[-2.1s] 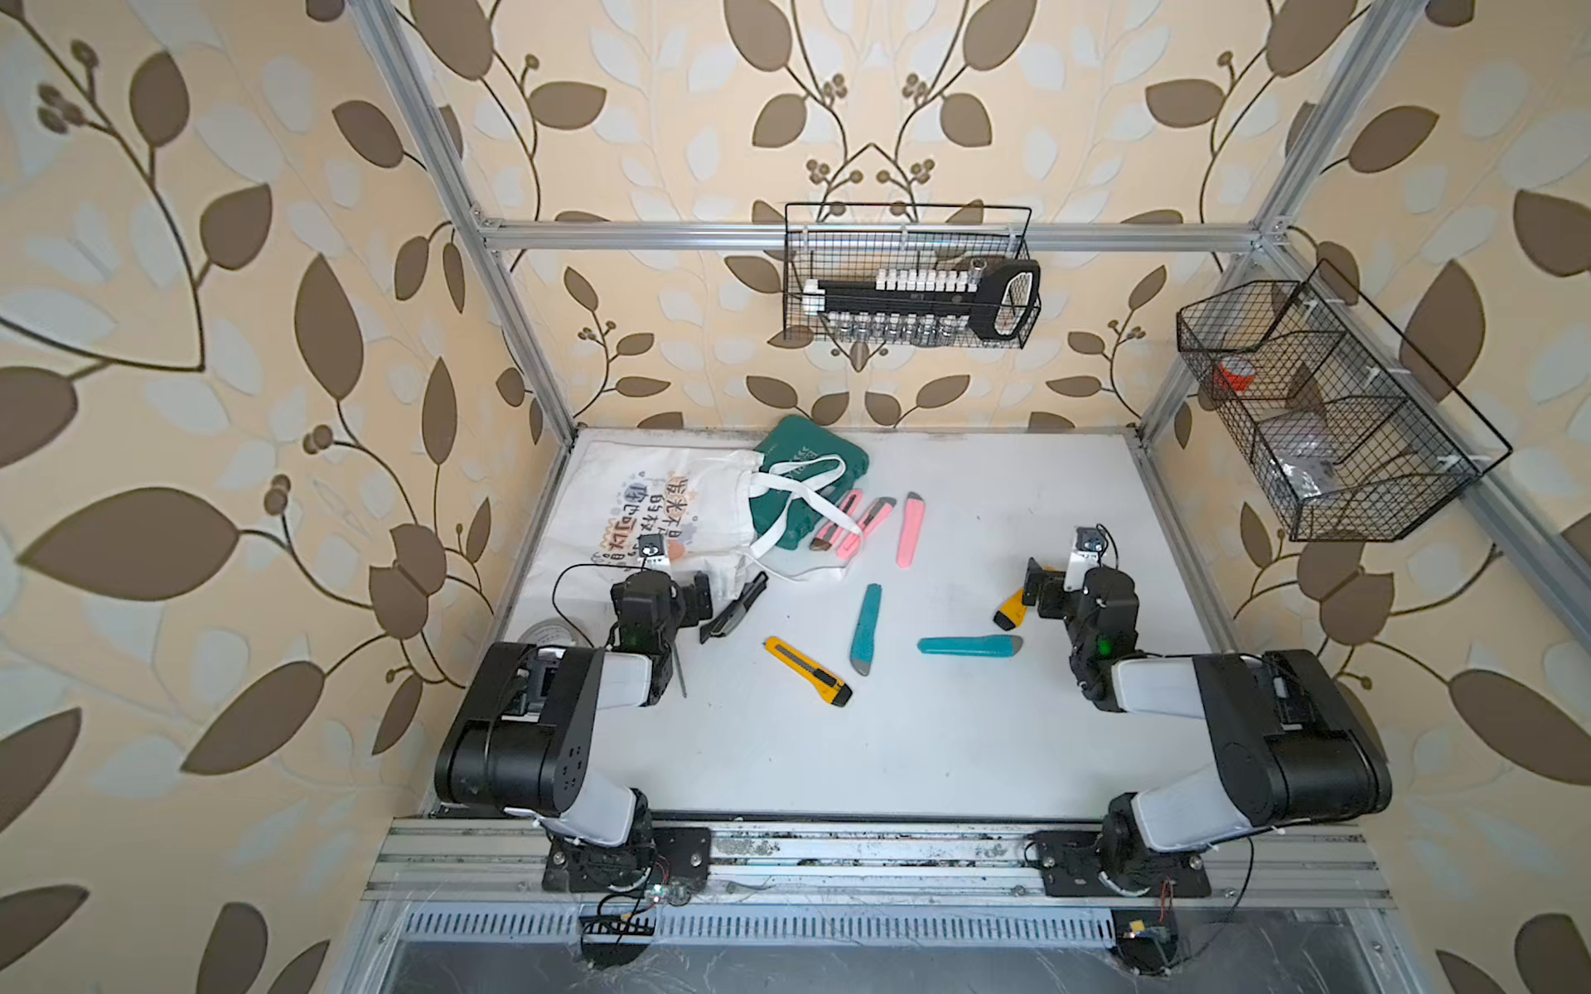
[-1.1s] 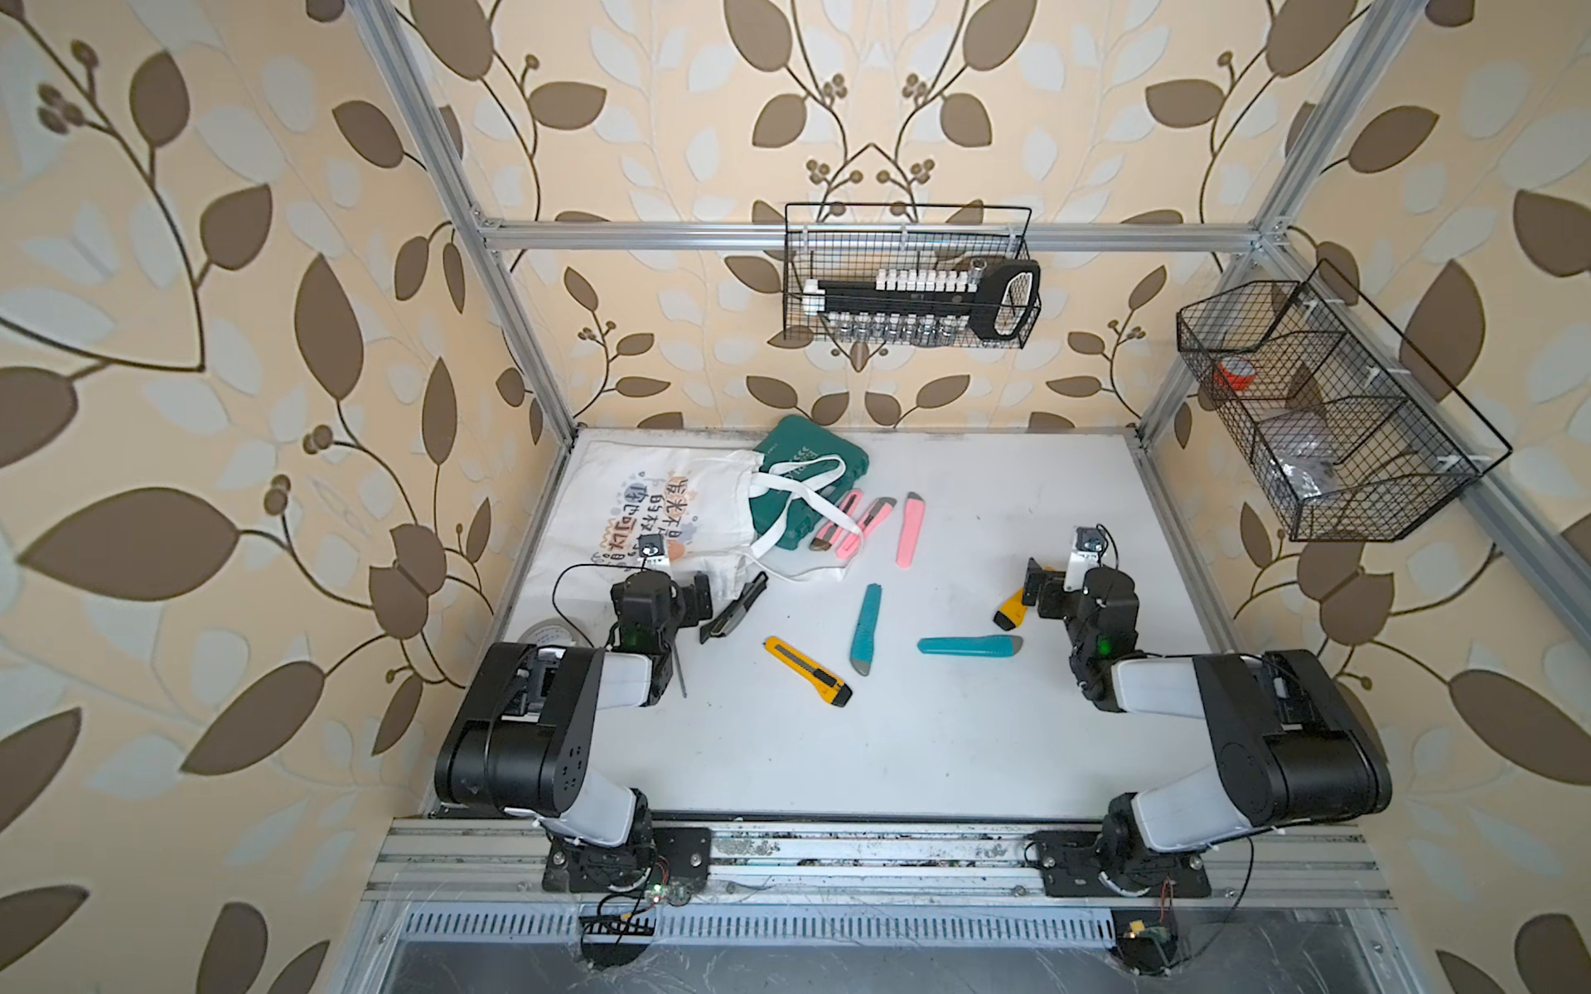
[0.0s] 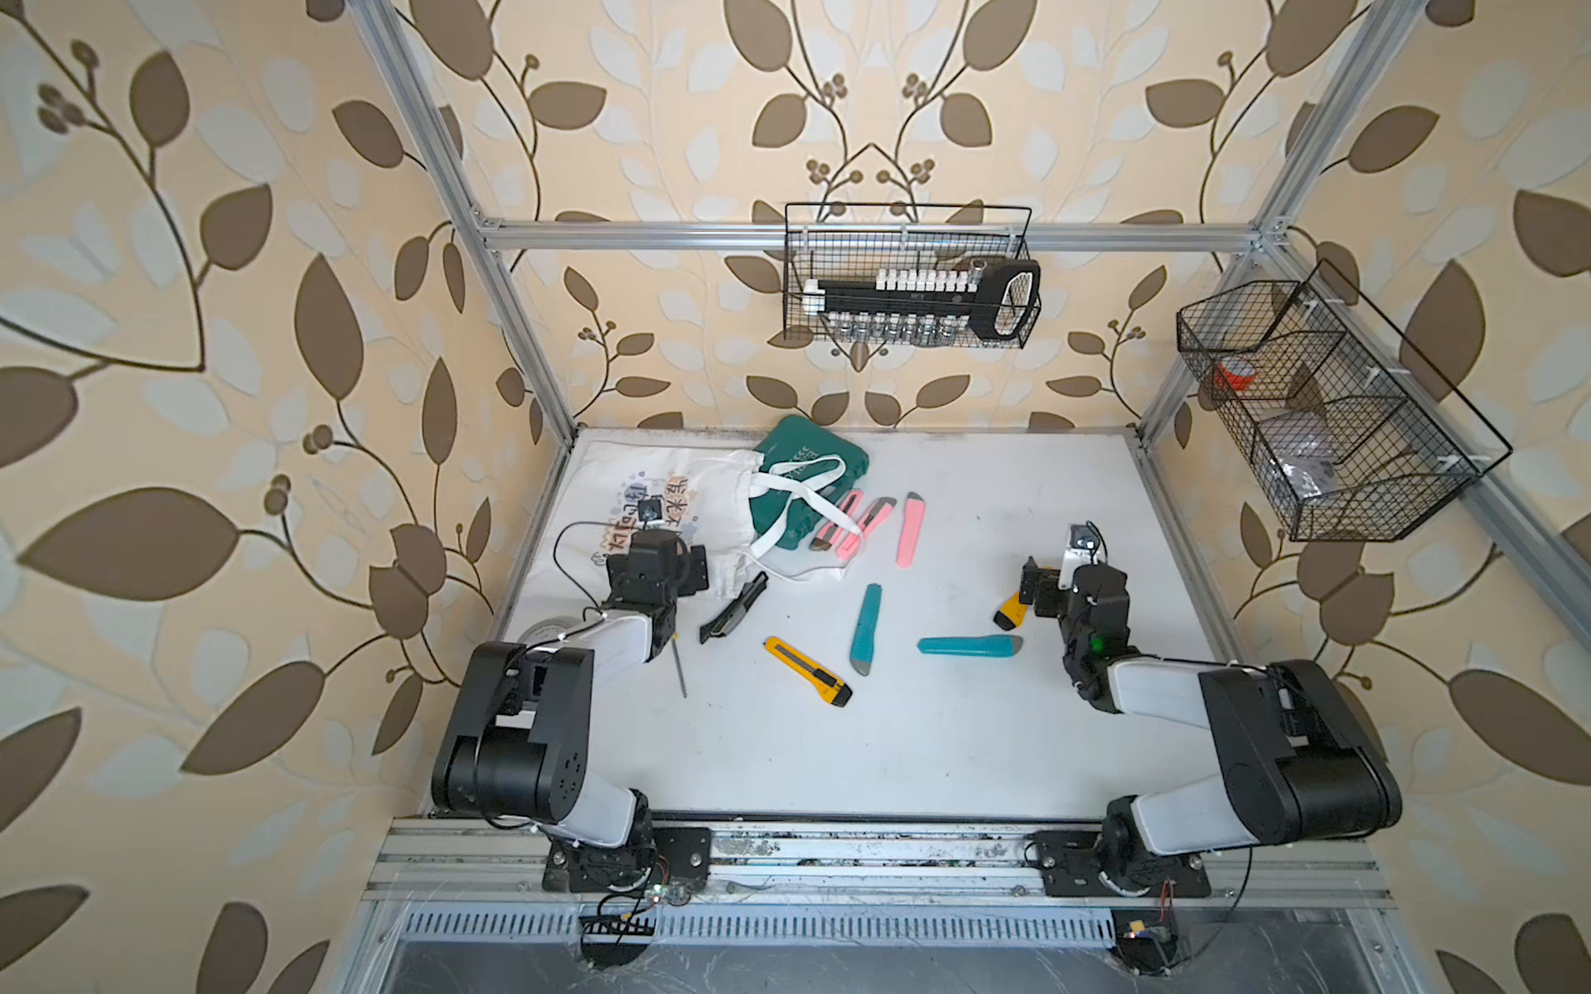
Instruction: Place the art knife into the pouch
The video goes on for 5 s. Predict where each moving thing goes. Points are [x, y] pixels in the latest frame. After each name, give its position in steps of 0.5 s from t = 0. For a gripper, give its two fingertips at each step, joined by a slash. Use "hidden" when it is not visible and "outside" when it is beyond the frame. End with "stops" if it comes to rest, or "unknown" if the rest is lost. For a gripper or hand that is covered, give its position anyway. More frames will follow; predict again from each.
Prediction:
white printed cloth pouch: [681, 514] [681, 514] [681, 514] [681, 514] [681, 514] [689, 516] [704, 525] [713, 542] [718, 562] stops
robot's left gripper: [632, 560]/[692, 554] [701, 512]/[760, 521] [716, 523]/[774, 533] [682, 539]/[747, 534] [674, 559]/[739, 548] [659, 555]/[725, 540] [631, 560]/[697, 539] [641, 569]/[707, 549] [626, 577]/[692, 553] [616, 595]/[683, 568] [705, 596]/[764, 590]
robot's right gripper: [1031, 560]/[1094, 564] [1033, 500]/[1092, 515] [905, 534]/[942, 536] [854, 546]/[880, 542] [861, 550]/[863, 550] [845, 528]/[847, 528] [770, 499]/[771, 499] [837, 476]/[839, 475] [734, 532]/[735, 532] [712, 513]/[728, 518] [893, 431]/[928, 444]

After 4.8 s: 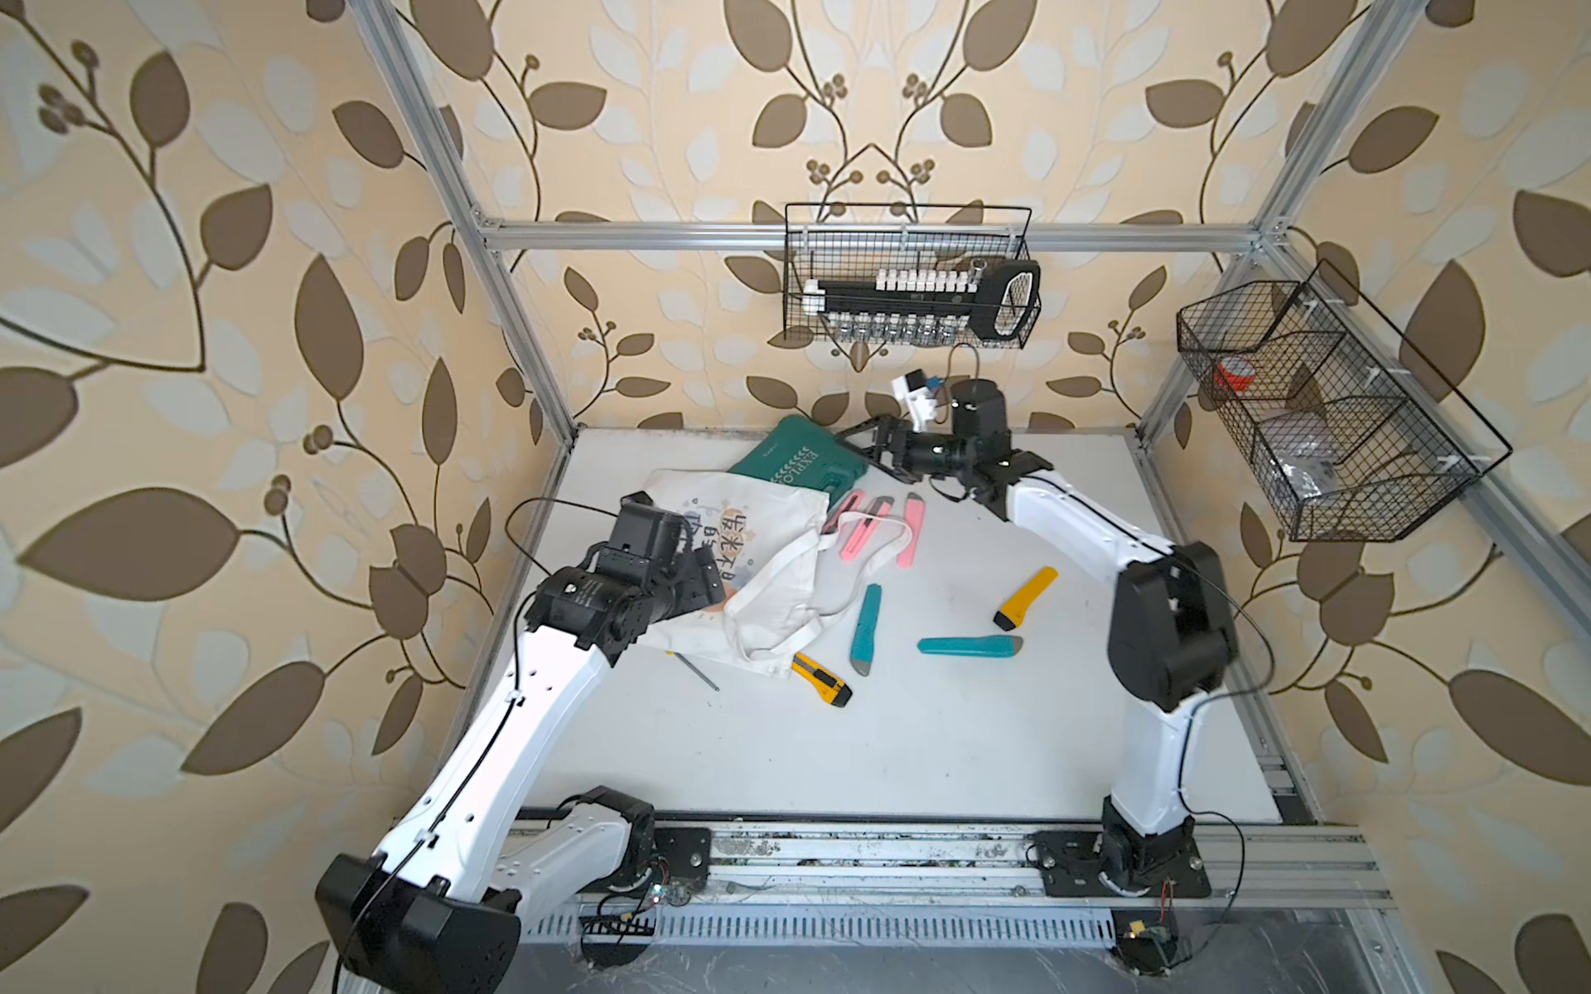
white printed cloth pouch: [721, 574] [721, 574] [721, 574] [721, 574] [721, 574] [724, 582] [724, 593] [732, 580] [768, 548] [808, 544] [822, 557]
robot's left gripper: [653, 593]/[713, 575] [759, 590]/[812, 594] [784, 564]/[834, 569] [769, 536]/[815, 536] [795, 522]/[797, 522] [767, 516]/[769, 516] [759, 521]/[760, 521] [729, 512]/[730, 511] [712, 440]/[742, 432] [661, 464]/[717, 445] [712, 514]/[763, 499]
robot's right gripper: [835, 439]/[859, 455] [930, 488]/[973, 502] [937, 506]/[980, 519] [938, 509]/[981, 520] [940, 510]/[979, 520] [849, 563]/[883, 563] [798, 572]/[825, 571] [784, 553]/[786, 553] [813, 492]/[815, 491] [838, 510]/[840, 510] [846, 526]/[848, 526]

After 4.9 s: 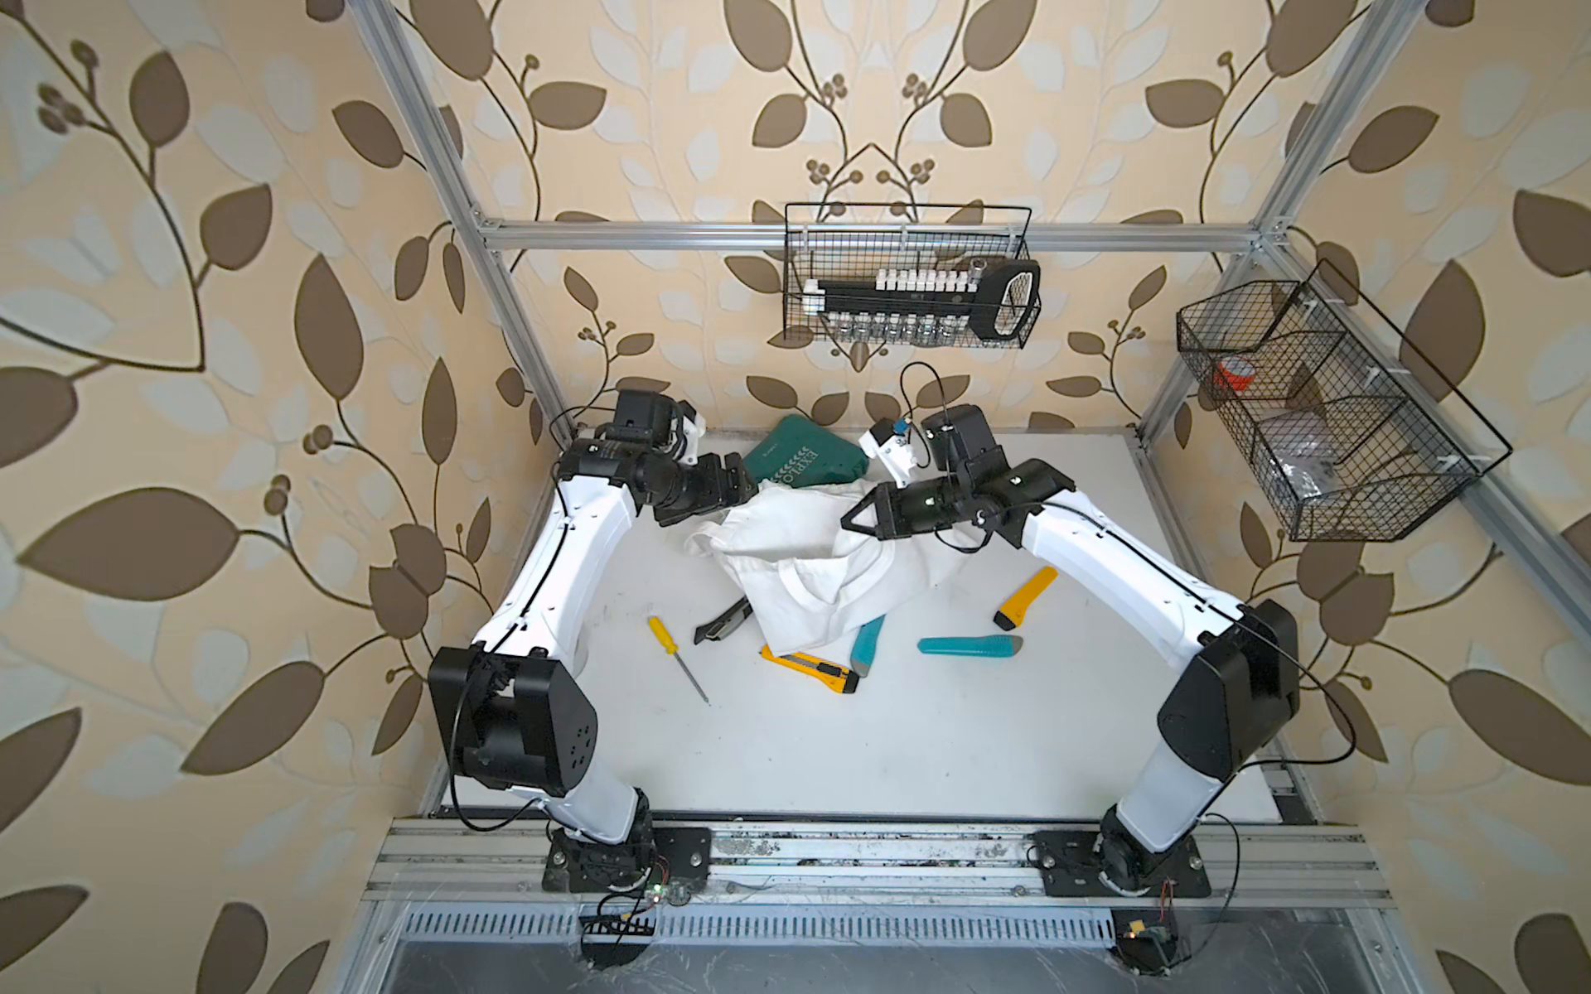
white printed cloth pouch: [823, 554] [815, 577] [837, 581] [843, 581] [851, 580] [866, 580] [894, 591] [881, 593] [854, 577] stops
robot's left gripper: [705, 505]/[756, 489] [741, 525]/[793, 520] [735, 518]/[789, 520] [792, 579]/[843, 584] [763, 565]/[818, 564] [755, 547]/[810, 544] [813, 535]/[827, 536] [812, 530]/[813, 530] [789, 510]/[791, 510] [797, 534]/[798, 535] [766, 538]/[812, 542]
robot's right gripper: [843, 522]/[845, 522] [851, 539]/[853, 539] [881, 522]/[883, 522] [884, 520]/[885, 520] [886, 526]/[887, 526] [885, 527]/[886, 527] [883, 529]/[883, 528] [896, 529]/[897, 529] [920, 496]/[921, 496] [916, 500]/[917, 500] [903, 504]/[905, 504]

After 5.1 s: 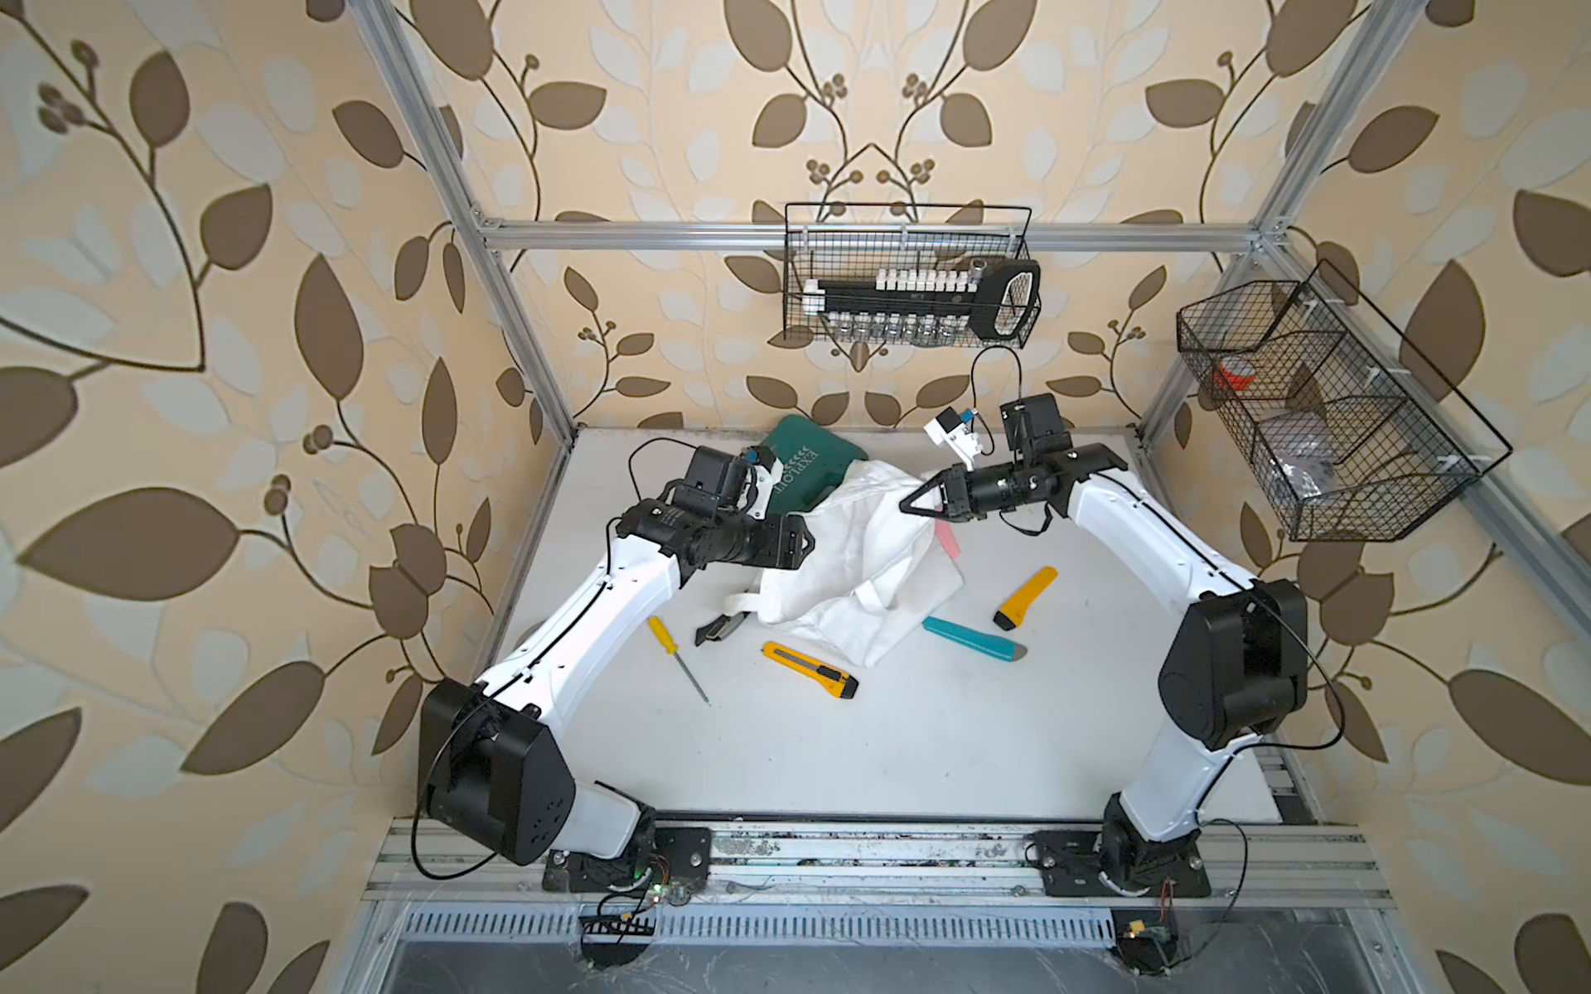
white printed cloth pouch: [858, 567] [858, 567] [865, 569] [845, 544] [823, 530] [823, 532] [828, 539] [835, 548] stops
robot's left gripper: [765, 540]/[811, 544] [758, 535]/[805, 537] [801, 555]/[816, 556] [803, 493]/[805, 493] [751, 497]/[753, 497] [736, 482]/[738, 482] [749, 498]/[751, 497] [760, 496]/[762, 495] [764, 498]/[766, 498] [781, 505]/[783, 504] [782, 504]/[783, 504]
robot's right gripper: [902, 505]/[903, 506] [901, 507]/[902, 508] [901, 504]/[902, 505] [919, 488]/[921, 488] [879, 504]/[881, 504] [936, 492]/[989, 487] [952, 537]/[1004, 539] [916, 503]/[953, 504] [935, 515]/[976, 516] [941, 529]/[975, 526] [946, 532]/[965, 528]

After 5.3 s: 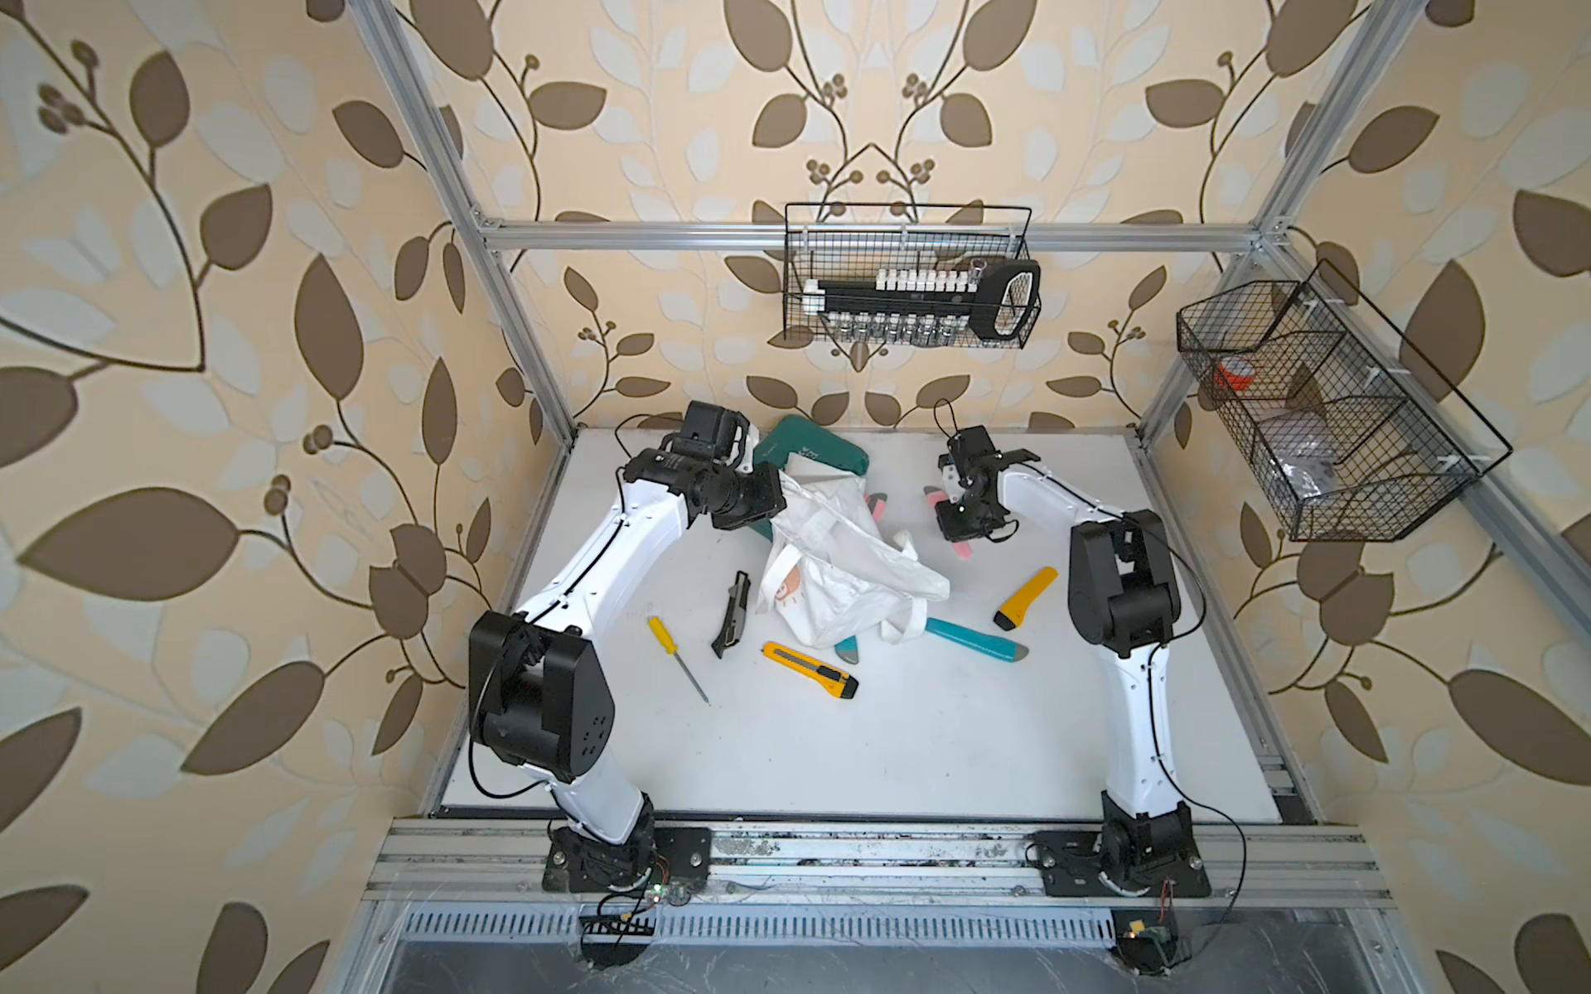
pink art knife: [950, 522] [959, 519] [928, 532] [884, 557] [860, 544] [858, 562] stops
robot's left gripper: [782, 504]/[784, 504] [790, 512]/[792, 512] [802, 516]/[804, 515] [808, 519]/[810, 519] stops
robot's right gripper: [949, 536]/[961, 533] [973, 530]/[987, 527] [943, 575]/[957, 568] [897, 608]/[910, 600] [862, 540]/[894, 526] [969, 610]/[1017, 604] [994, 584]/[1038, 602] [1023, 577]/[1061, 599] [1026, 586]/[1047, 596] [1010, 591]/[1024, 595] [983, 560]/[999, 561]

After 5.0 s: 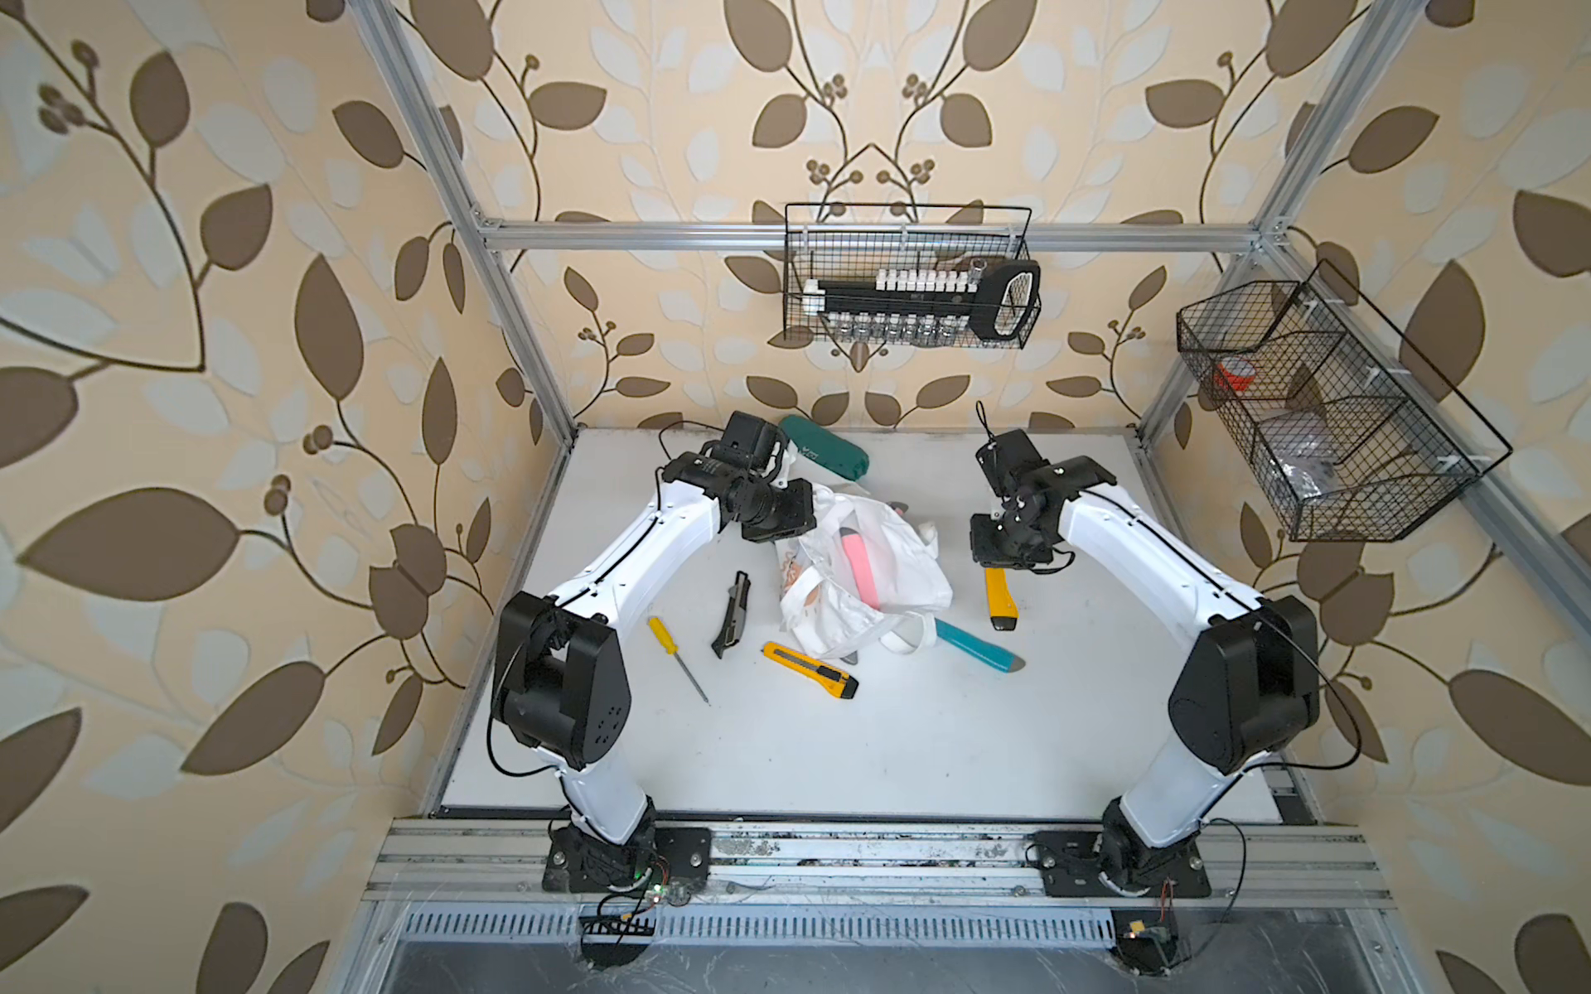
yellow art knife: [997, 589] [939, 576] [883, 558] [864, 560] [853, 574] stops
teal art knife: [977, 646] [977, 646] [977, 646] [977, 646] [977, 646] [977, 646] [979, 646] [985, 649] [988, 653] [984, 645] [952, 589]
robot's right gripper: [983, 560]/[999, 561] [915, 555]/[930, 553] [863, 532]/[877, 530] [854, 537]/[885, 527] [966, 624]/[1004, 618] [941, 641]/[978, 630] [939, 636]/[969, 627] [963, 623]/[984, 622] [968, 629]/[993, 628] [978, 628]/[992, 626] [914, 548]/[929, 544]

